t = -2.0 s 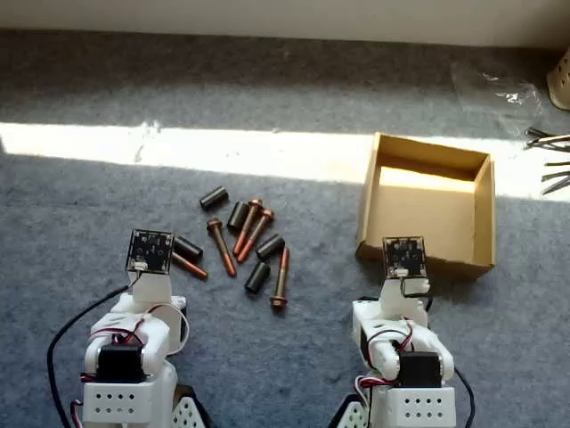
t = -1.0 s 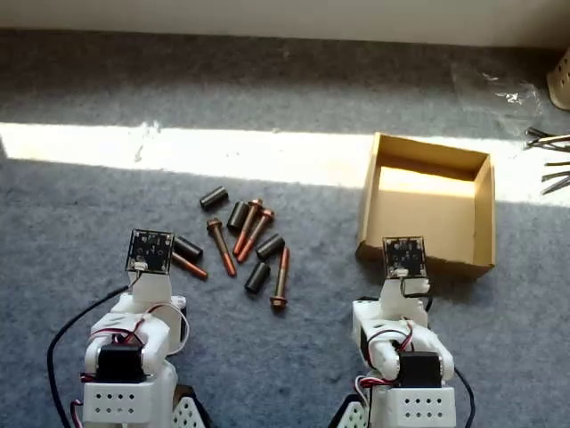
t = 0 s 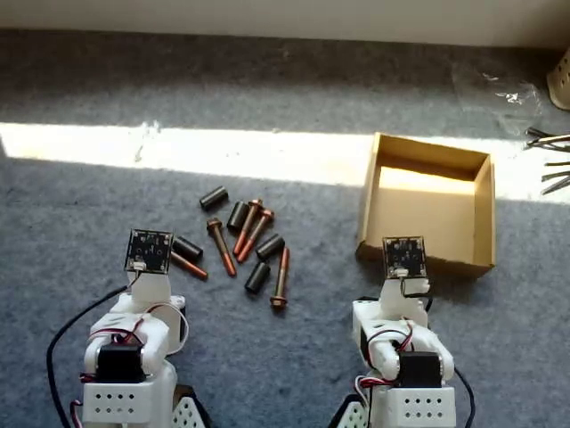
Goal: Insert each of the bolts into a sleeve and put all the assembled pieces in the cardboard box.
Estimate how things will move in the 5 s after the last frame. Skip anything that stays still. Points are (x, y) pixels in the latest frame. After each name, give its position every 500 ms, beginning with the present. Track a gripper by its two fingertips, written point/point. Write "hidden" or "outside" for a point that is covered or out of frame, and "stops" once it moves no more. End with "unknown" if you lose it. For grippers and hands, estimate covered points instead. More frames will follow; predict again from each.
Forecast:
left gripper: (152, 308)/(160, 309) (152, 308)/(160, 309) (149, 302)/(156, 305) (143, 289)/(151, 292) (138, 275)/(146, 278) (134, 257)/(142, 259) (142, 251)/(152, 252) (140, 247)/(155, 248) (119, 247)/(142, 244) (106, 248)/(142, 241) (97, 250)/(136, 238)
right gripper: (381, 304)/(389, 304) (378, 286)/(386, 286) (376, 292)/(383, 289) (368, 286)/(375, 282) (358, 277)/(366, 273) (339, 266)/(347, 261) (311, 248)/(326, 238) (302, 242)/(311, 222) (292, 251)/(288, 224) (282, 258)/(274, 231) (279, 262)/(270, 235)

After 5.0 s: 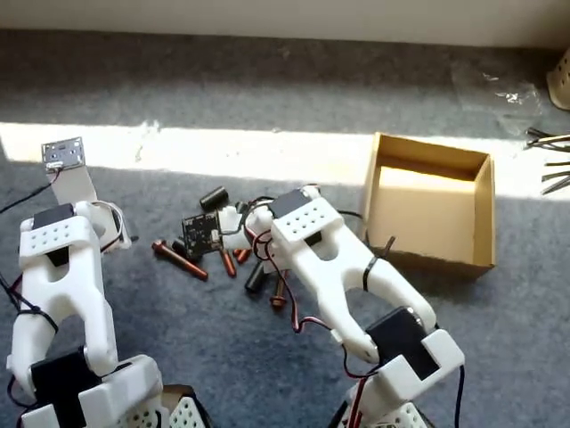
black sleeve: hidden hidden hidden hidden hidden (329, 203) (343, 246) (361, 256) (361, 260) (360, 264) (359, 266)
left gripper: (97, 250)/(136, 238) (97, 250)/(136, 237) (97, 250)/(136, 237) (97, 250)/(136, 237) (132, 236)/(172, 239) (155, 198)/(192, 206) (209, 202)/(247, 221) (226, 218)/(262, 240) (237, 224)/(272, 246) (244, 222)/(277, 243) (250, 221)/(277, 238)
right gripper: (279, 262)/(270, 235) (277, 264)/(267, 237) (273, 258)/(269, 239) (272, 255)/(275, 237) (289, 235)/(298, 220) (325, 213)/(340, 202) (334, 252)/(352, 241) (350, 261)/(370, 253) (350, 264)/(371, 257) (348, 267)/(370, 261) (347, 269)/(369, 263)

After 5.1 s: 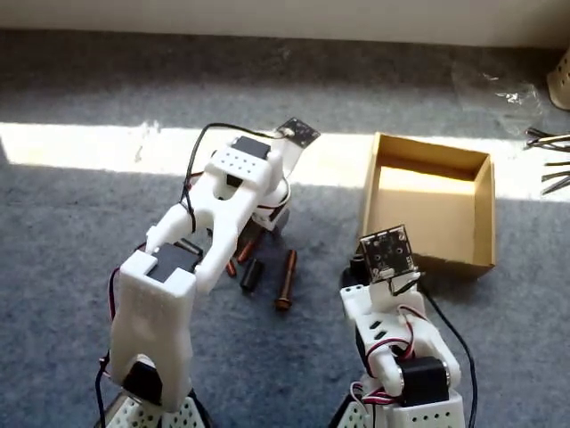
black sleeve: (359, 266) (357, 265) (355, 260) (354, 257) (354, 257) (354, 257) (354, 257) (353, 254) (344, 243) (304, 251) (281, 242)
left gripper: (251, 221)/(275, 236) (255, 221)/(267, 229) (263, 210)/(276, 219) (267, 202)/(282, 213) (263, 213)/(282, 225) (262, 221)/(280, 233) (263, 223)/(276, 234) (264, 215)/(275, 223) (258, 179)/(270, 188) (243, 156)/(257, 165) (227, 143)/(242, 151)
right gripper: (347, 269)/(369, 263) (346, 268)/(367, 262) (343, 264)/(365, 258) (342, 260)/(363, 254) (342, 260)/(363, 254) (342, 260)/(363, 254) (342, 260)/(363, 254) (342, 257)/(363, 251) (332, 246)/(353, 239) (293, 254)/(313, 242) (268, 242)/(288, 229)

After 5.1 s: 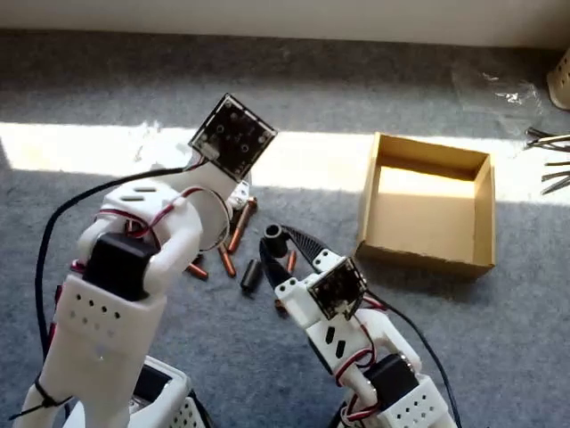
black sleeve: (276, 240) (275, 237) (275, 236) (275, 236) (275, 236) (276, 238) (281, 230) (281, 226) (279, 229) stops
copper-coloured bolt: hidden (220, 147) (225, 162) (244, 181) (250, 195) (264, 207) (262, 206) (261, 205) (260, 205) (263, 211) (273, 222)
left gripper: (224, 140)/(240, 148) (209, 135)/(233, 140) (213, 148)/(238, 150) (234, 166)/(259, 169) (240, 179)/(266, 184) (254, 190)/(281, 194) (252, 189)/(278, 193) (250, 188)/(277, 192) (249, 189)/(275, 193) (245, 191)/(273, 195) (237, 186)/(273, 193)
right gripper: (263, 240)/(283, 226) (261, 236)/(283, 224) (262, 235)/(284, 224) (262, 235)/(284, 224) (262, 235)/(283, 223) (264, 237)/(284, 222) (266, 229)/(287, 214) (267, 226)/(286, 211) (265, 228)/(283, 213) (265, 229)/(285, 213) (268, 229)/(288, 215)

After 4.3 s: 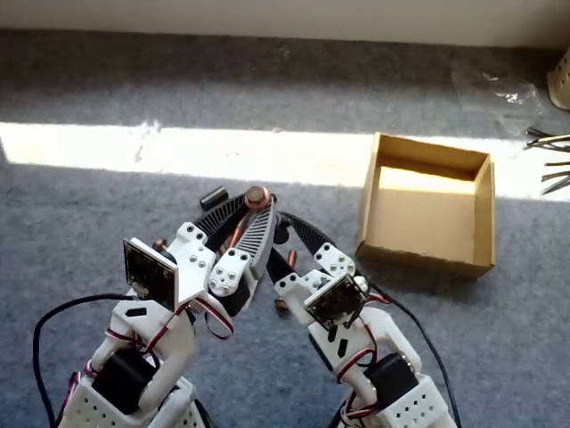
black sleeve: (280, 229) (281, 231) (283, 232) (297, 233) (358, 224) (388, 197) hidden hidden hidden (401, 196) hidden
copper-coloured bolt: (259, 207) (269, 218) (278, 229) (299, 237) (359, 228) (389, 201) hidden hidden hidden (401, 207) hidden
left gripper: (248, 193)/(273, 195) (240, 188)/(273, 194) (233, 183)/(273, 192) (222, 180)/(265, 190) (191, 185)/(218, 187) (154, 191)/(159, 191) (126, 203)/(131, 203) (126, 205)/(132, 205) stops
right gripper: (265, 228)/(283, 212) (267, 229)/(286, 214) (269, 230)/(290, 216) (284, 230)/(305, 218) (344, 224)/(366, 215) (379, 201)/(399, 196) (392, 198)/(411, 198) (393, 192)/(415, 192) (395, 186)/(419, 186) (386, 187)/(413, 185) (363, 200)/(389, 194)

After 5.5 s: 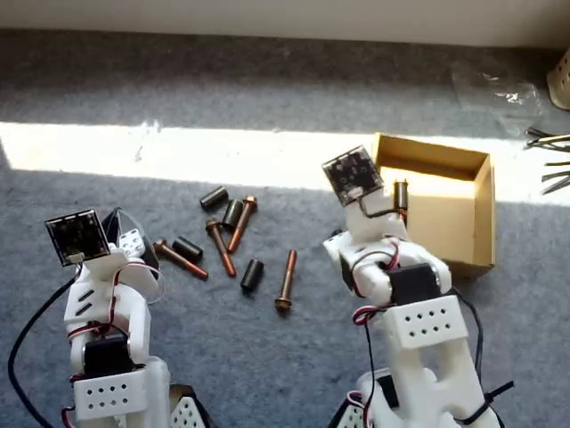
black sleeve: (252, 275) (252, 275) hidden hidden hidden hidden hidden hidden hidden (260, 222) (293, 239)
left gripper: (115, 210)/(120, 209) (108, 223)/(113, 222) (92, 228)/(97, 226) (86, 229)/(92, 227) (86, 229)/(92, 227) (86, 229)/(92, 227) (86, 229)/(92, 227) (86, 228)/(91, 226) (92, 223)/(98, 221) (108, 218)/(114, 217) (110, 219)/(116, 218)
right gripper: (338, 234)/(362, 223) (287, 259)/(309, 246) (247, 280)/(274, 276) (241, 279)/(270, 277) (241, 279)/(269, 277) (244, 282)/(270, 271) (249, 281)/(269, 271) (250, 273)/(267, 262) (249, 251)/(265, 239) (254, 231)/(270, 219) (285, 247)/(302, 235)

